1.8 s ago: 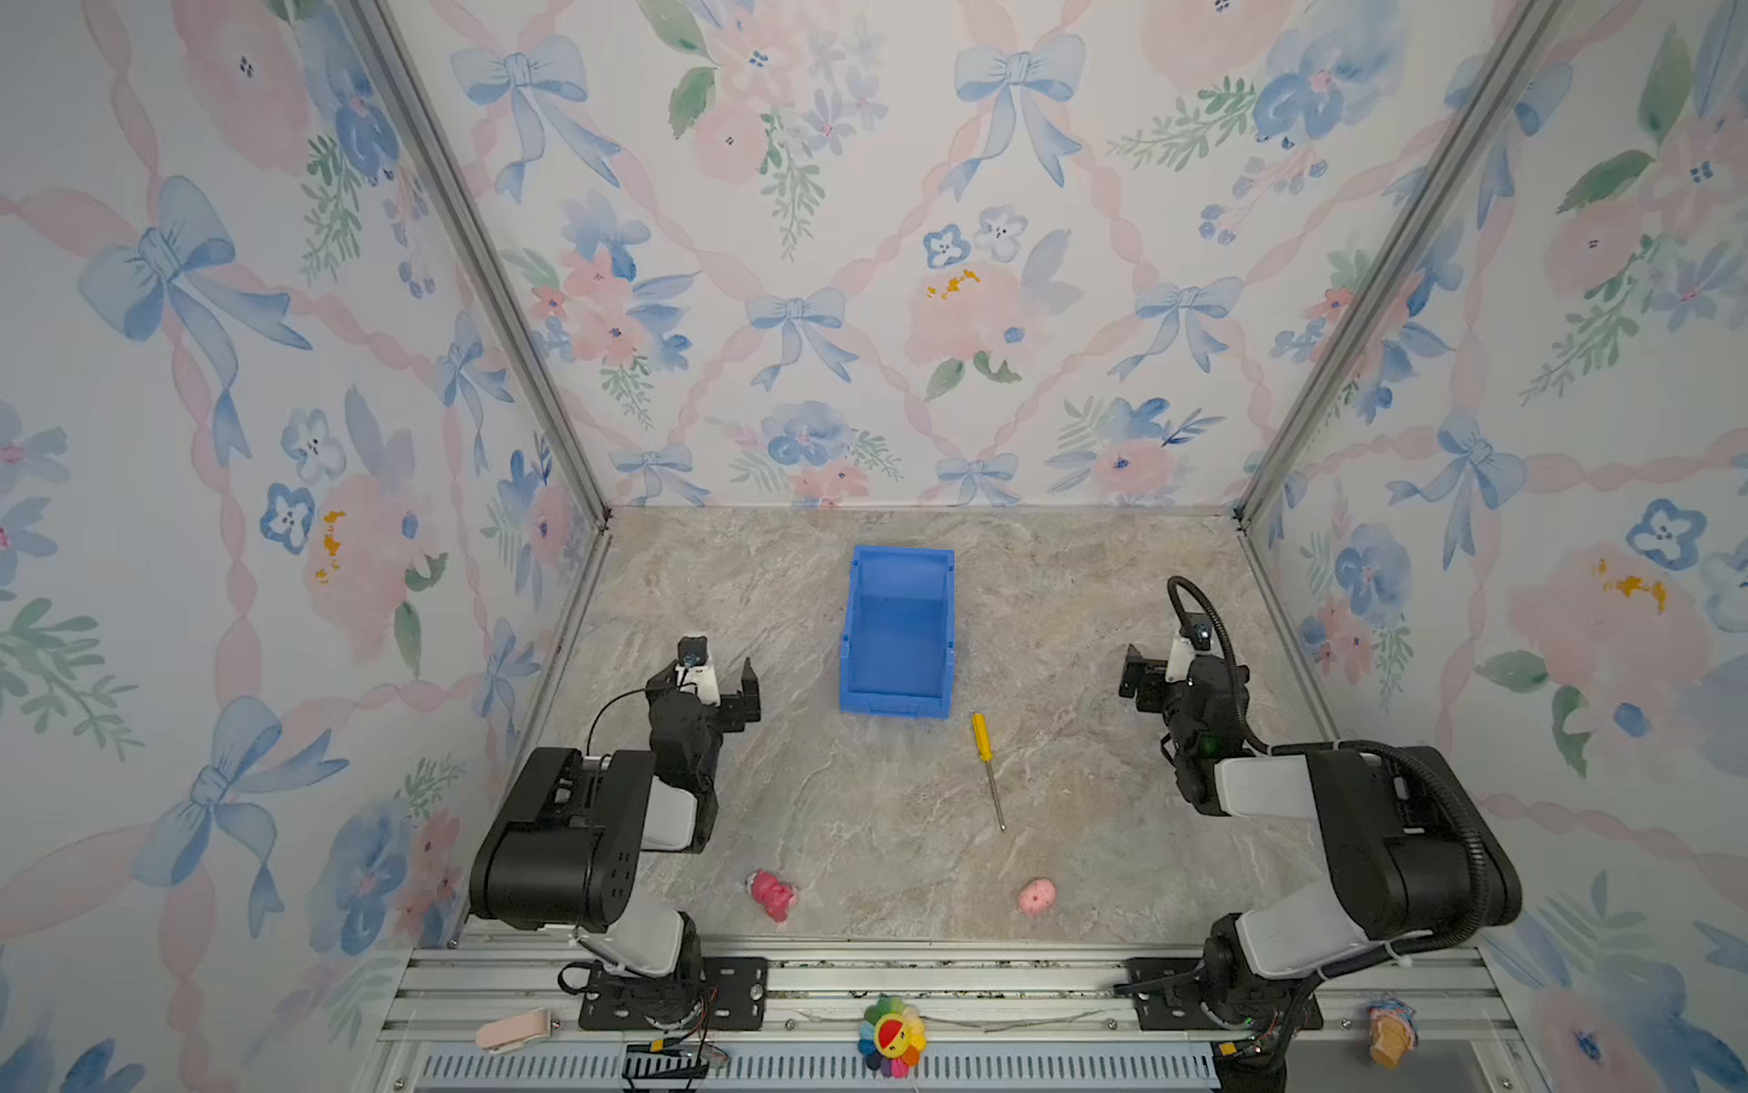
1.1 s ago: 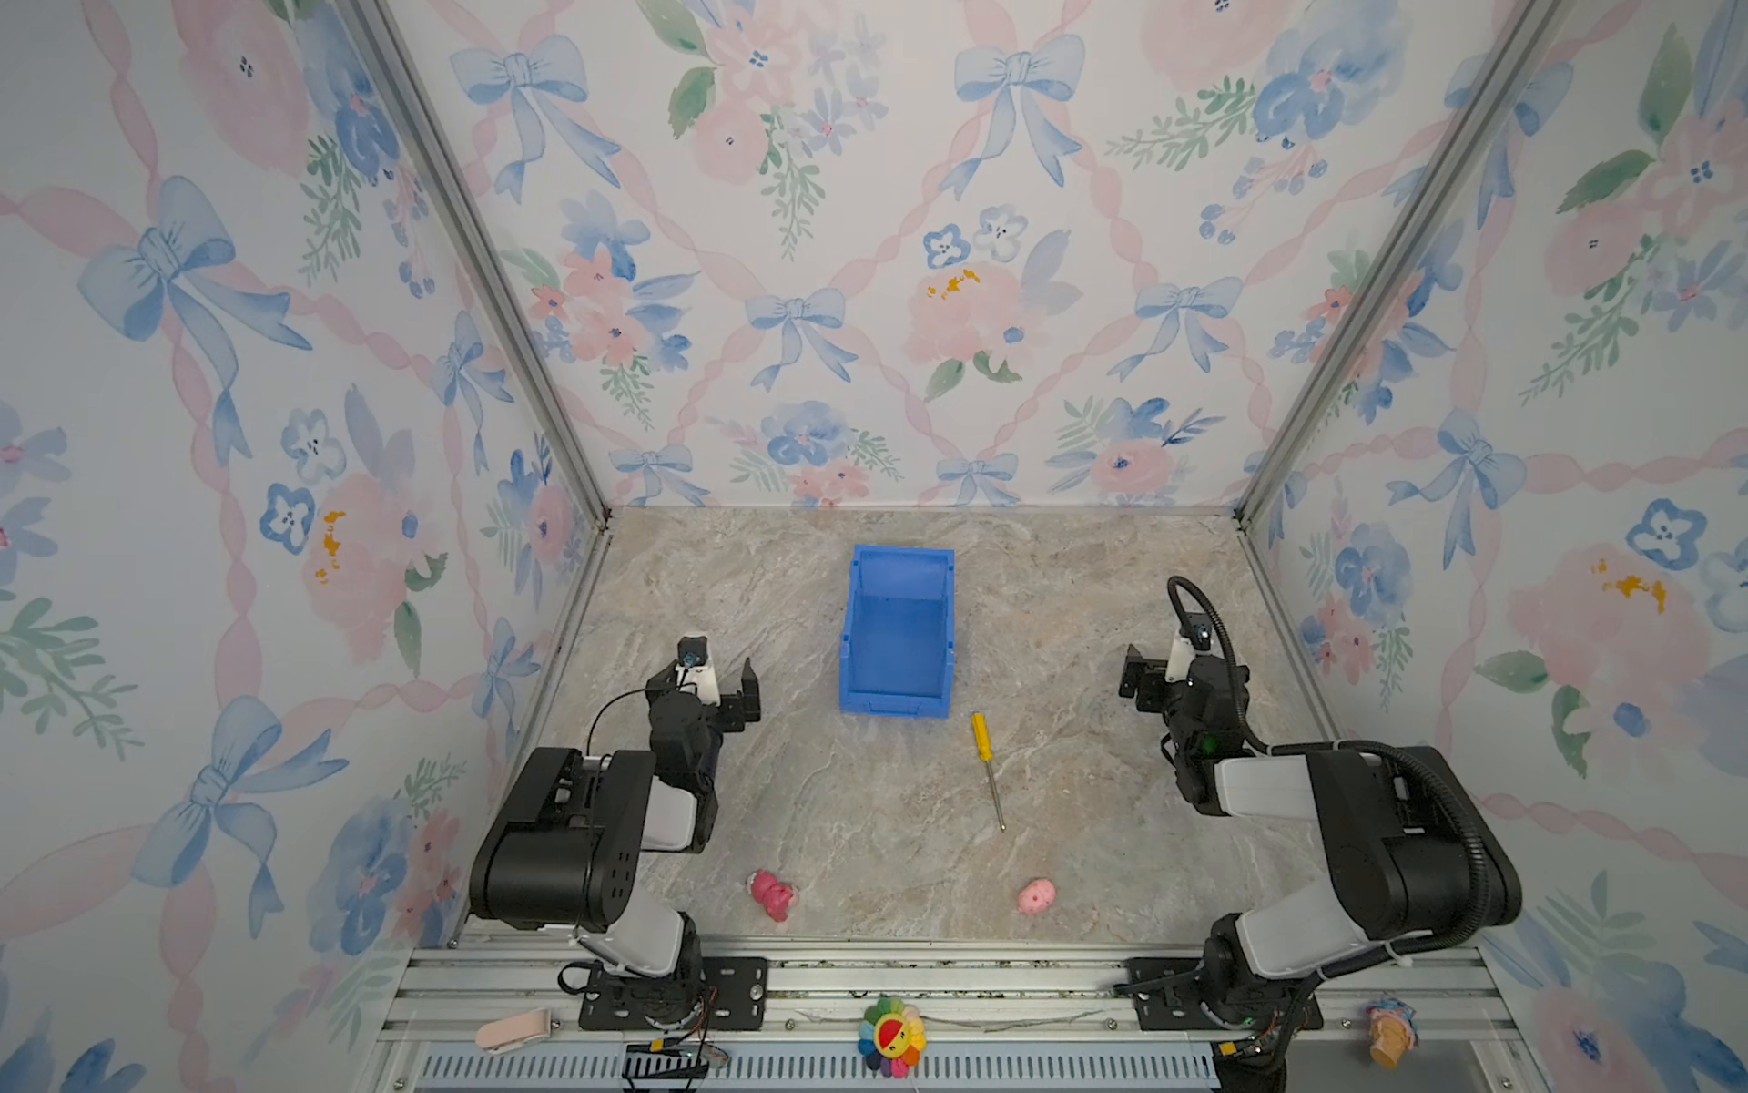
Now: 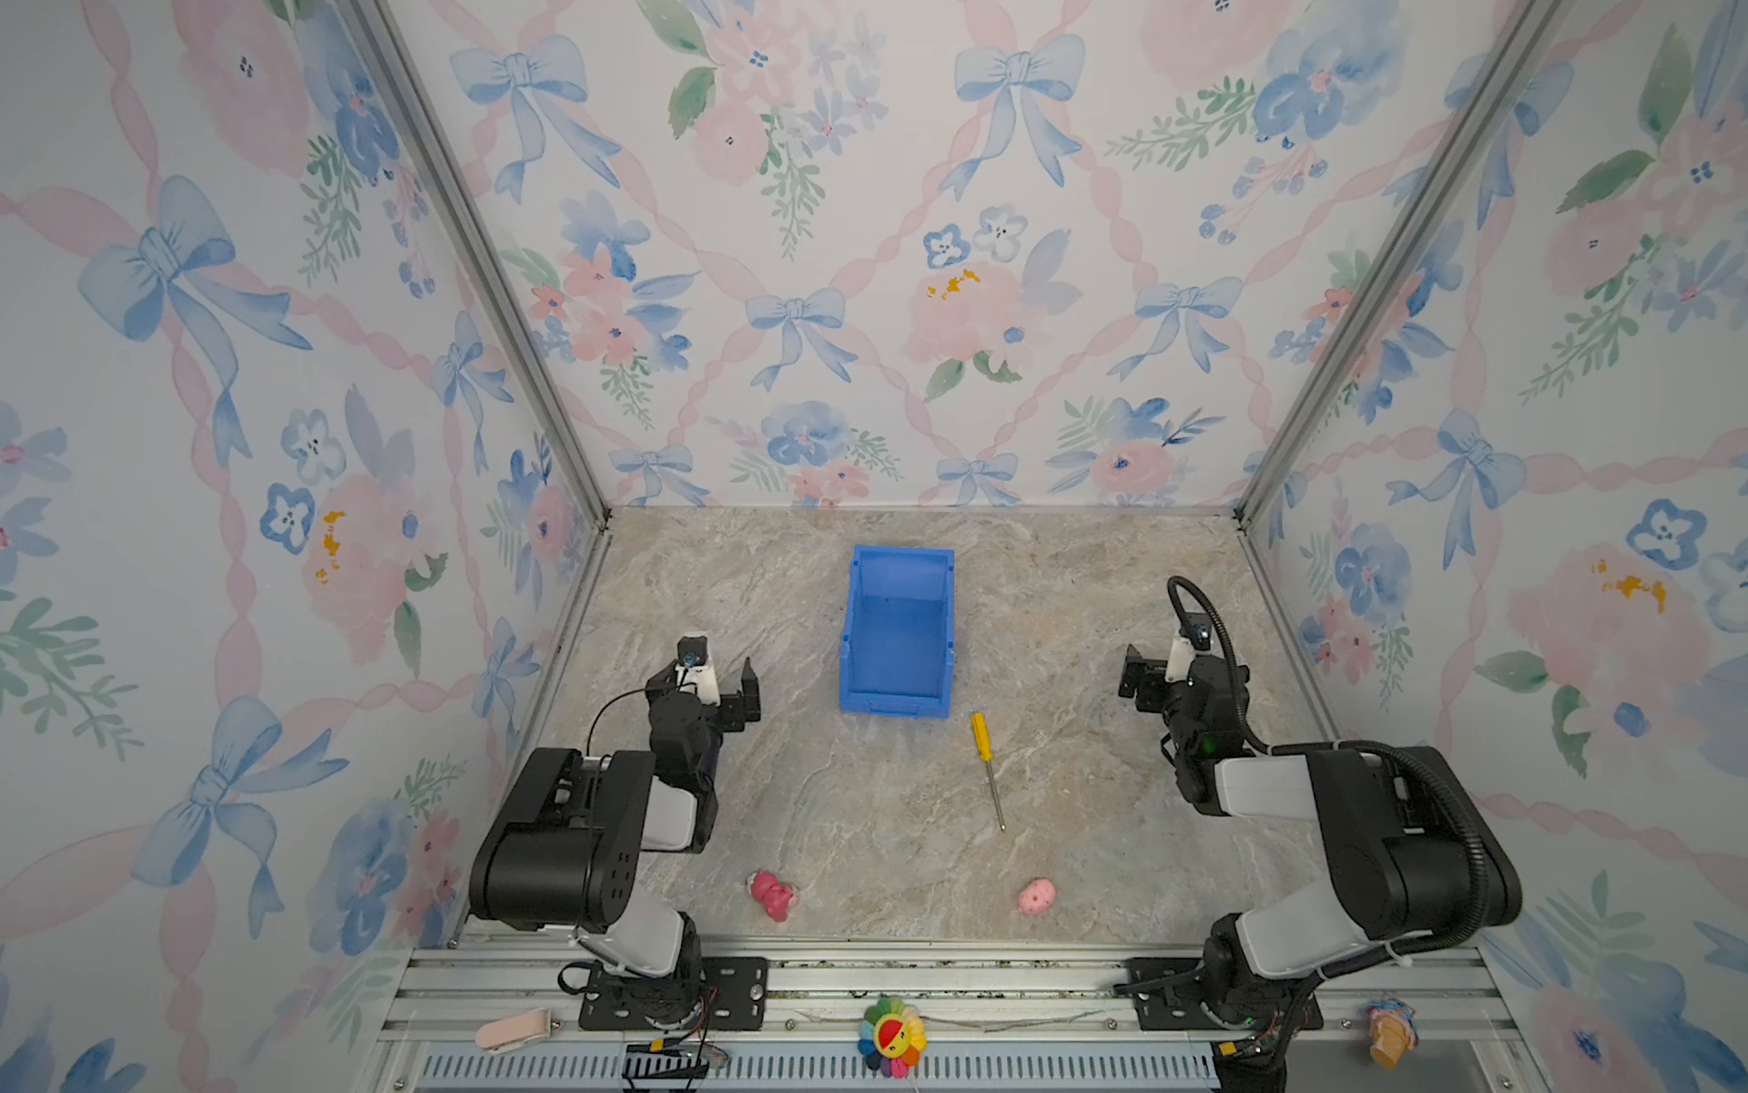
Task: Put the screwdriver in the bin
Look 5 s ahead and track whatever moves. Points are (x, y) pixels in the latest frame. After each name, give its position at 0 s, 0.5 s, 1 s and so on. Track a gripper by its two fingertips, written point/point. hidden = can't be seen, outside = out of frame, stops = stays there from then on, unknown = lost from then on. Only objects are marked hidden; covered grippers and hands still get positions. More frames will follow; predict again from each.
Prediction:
yellow-handled screwdriver: (986, 762) (986, 762) (986, 762) (986, 762) (986, 762) (986, 762) (986, 762) (991, 762) (999, 758) (1000, 737) (982, 698)
left gripper: (680, 659)/(748, 659) (670, 654)/(738, 654) (663, 649)/(729, 649) (677, 646)/(741, 651) (734, 641)/(782, 657) (772, 644)/(807, 667) (778, 652)/(811, 677) stops
right gripper: (1131, 648)/(1196, 648) (1135, 648)/(1200, 648) (1125, 628)/(1187, 626) (1100, 623)/(1153, 611) (1033, 664)/(1061, 637) (977, 710)/(1003, 686) (967, 730)/(996, 715) (972, 738)/(998, 730) (981, 737)/(1002, 732) (985, 718)/(1004, 713) (970, 677)/(990, 673)

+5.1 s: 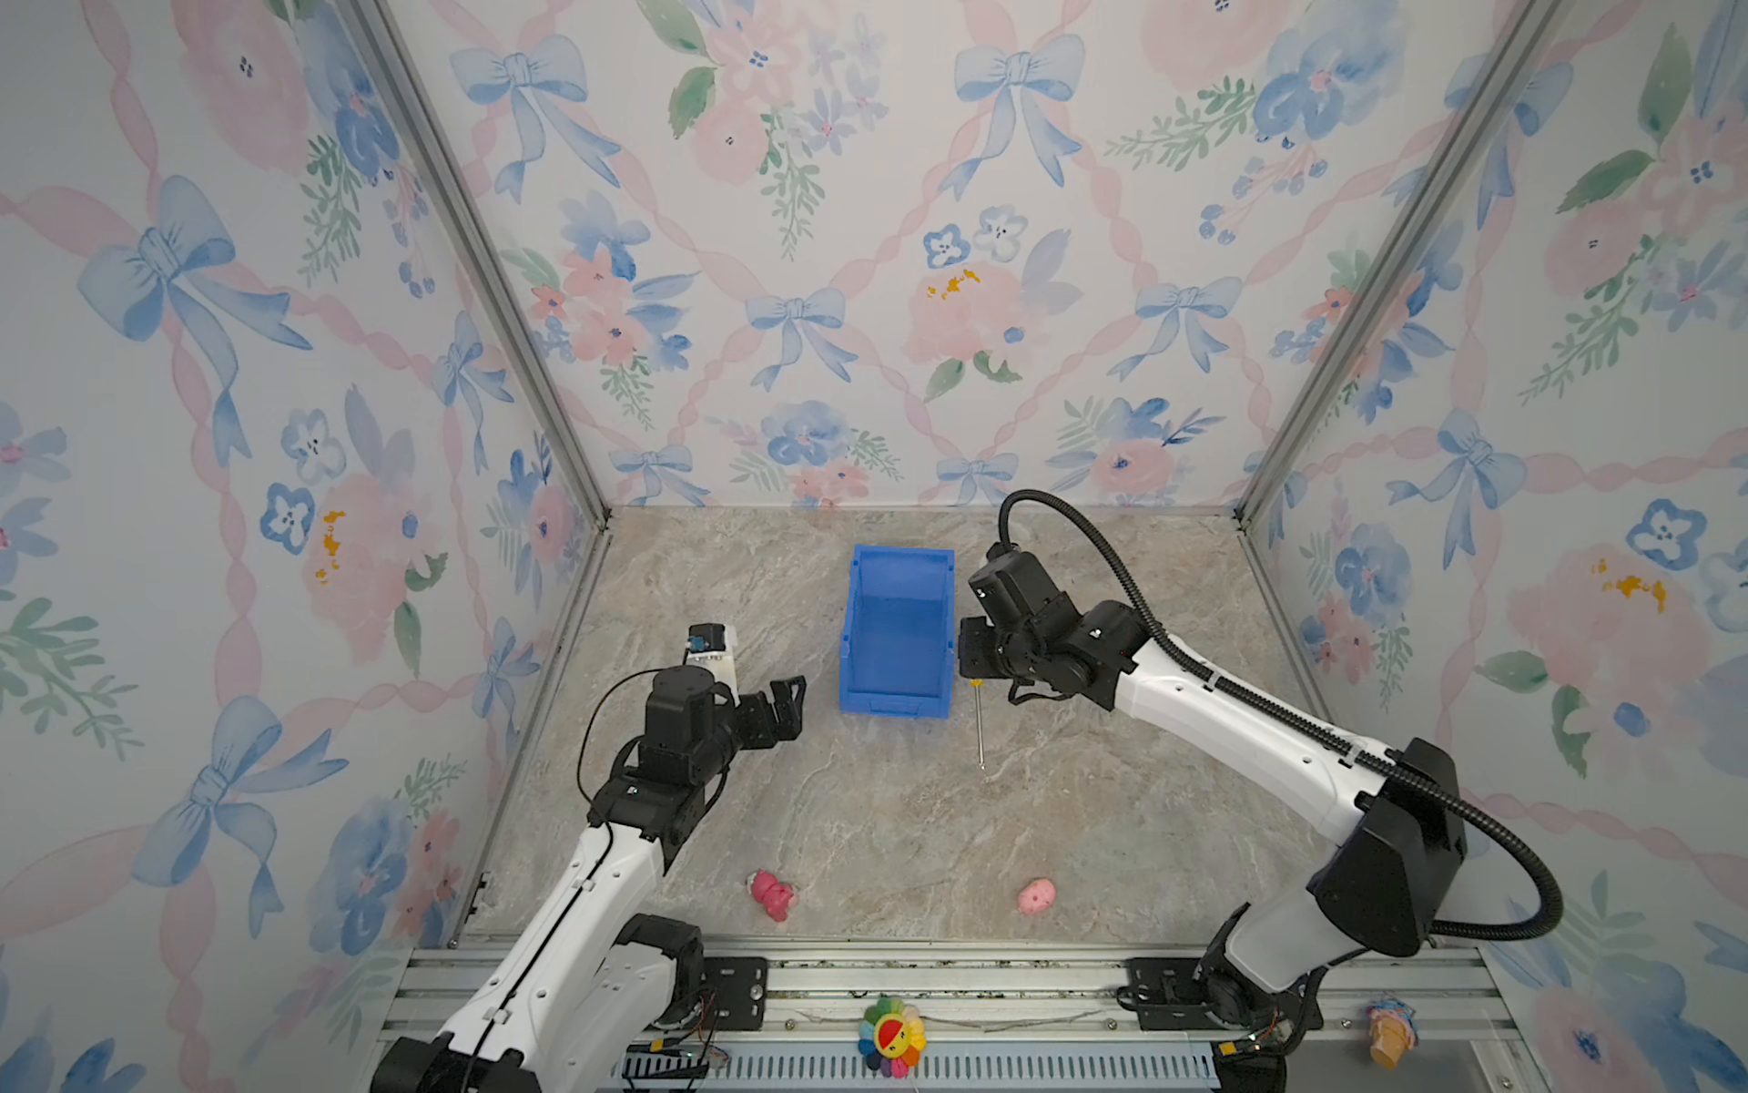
yellow-handled screwdriver: (978, 691) (934, 659) (903, 625) (899, 626) (893, 628) (898, 636) stops
left gripper: (770, 659)/(806, 680) (784, 661)/(819, 686) (771, 669)/(832, 686) (773, 664)/(836, 683) (770, 661)/(836, 681) (770, 661)/(836, 680) (770, 661)/(836, 680) (770, 661)/(836, 680) (735, 659)/(795, 664) (699, 679)/(766, 679) (684, 698)/(755, 698)
right gripper: (967, 669)/(986, 667) (926, 637)/(945, 637) (893, 603)/(912, 603) (888, 604)/(907, 604) (885, 606)/(904, 606) (887, 617)/(907, 617) (888, 623)/(907, 623) (882, 623)/(918, 626) (869, 607)/(910, 609) (921, 629)/(957, 612) (1081, 687)/(1117, 661)

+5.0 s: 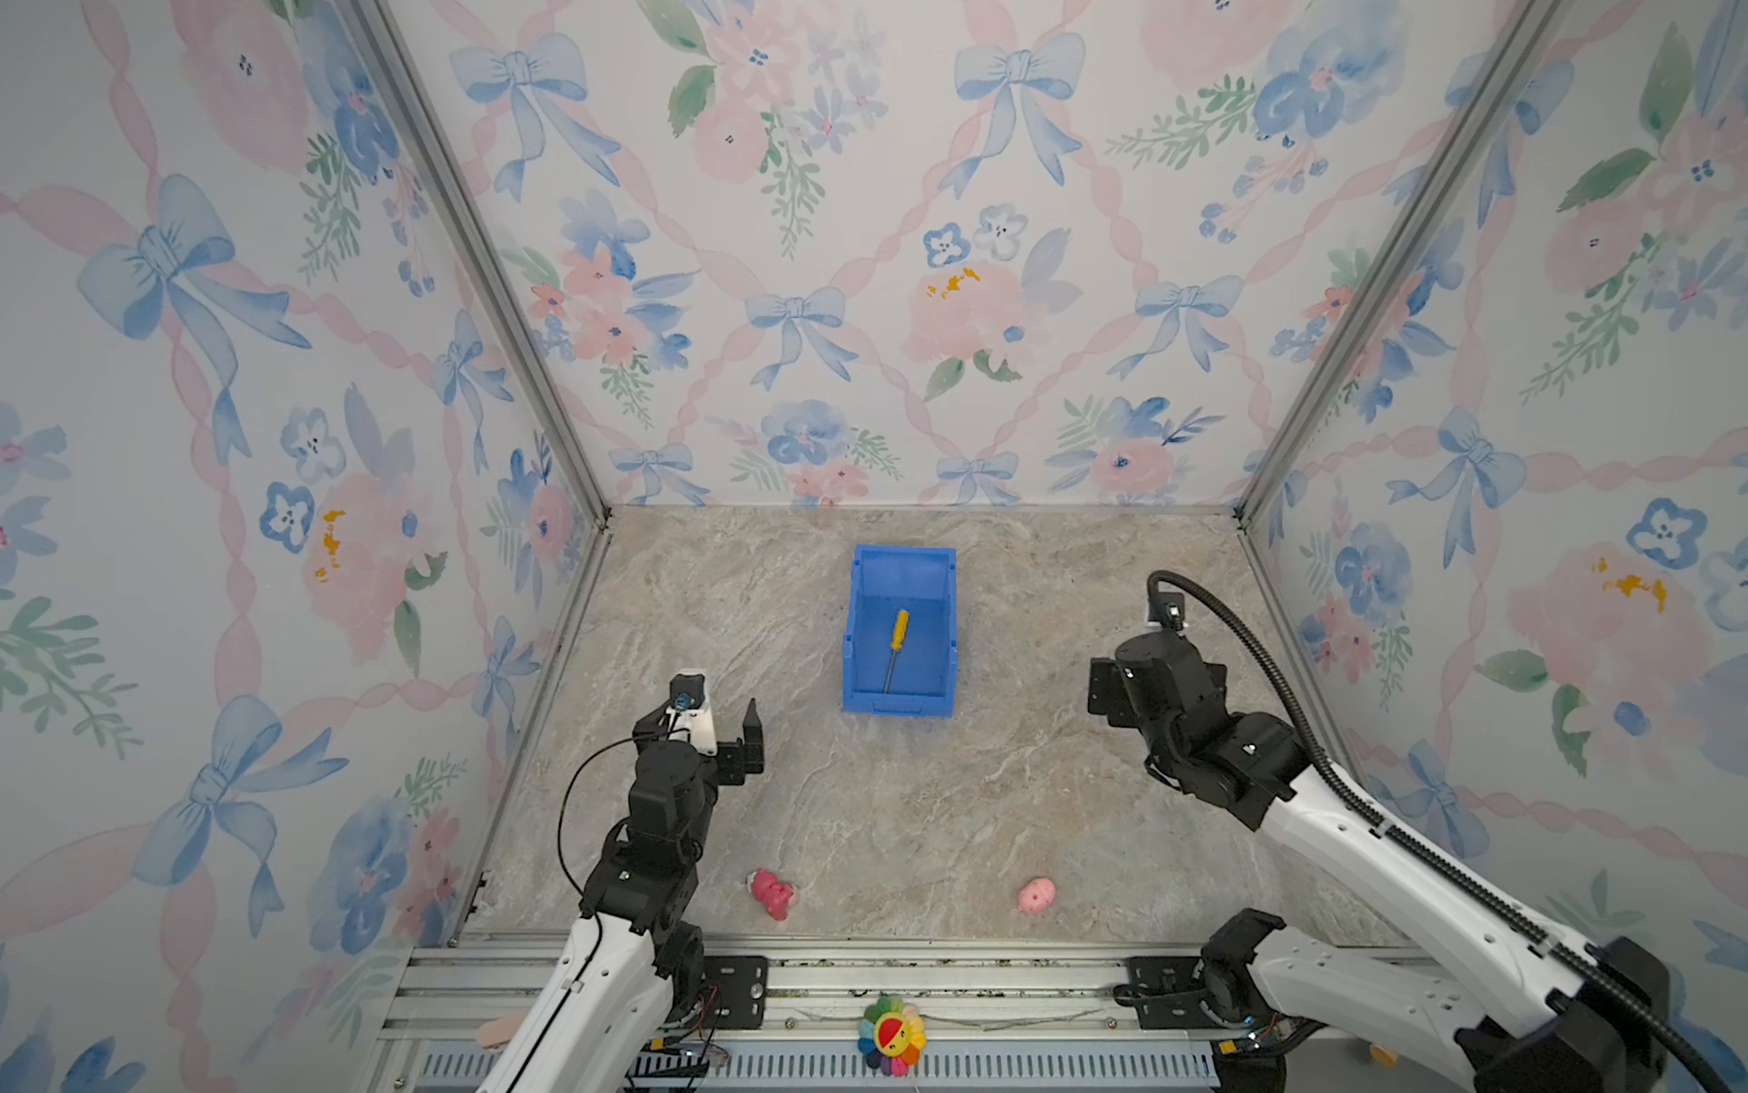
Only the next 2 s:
left gripper: (683, 700)/(754, 700) (667, 711)/(738, 711) (678, 677)/(747, 677) (680, 661)/(748, 661) (677, 659)/(746, 659)
right gripper: (1092, 691)/(1128, 664) (1151, 729)/(1217, 727) (1131, 685)/(1196, 682) (1123, 661)/(1188, 660) (1123, 656)/(1188, 656)

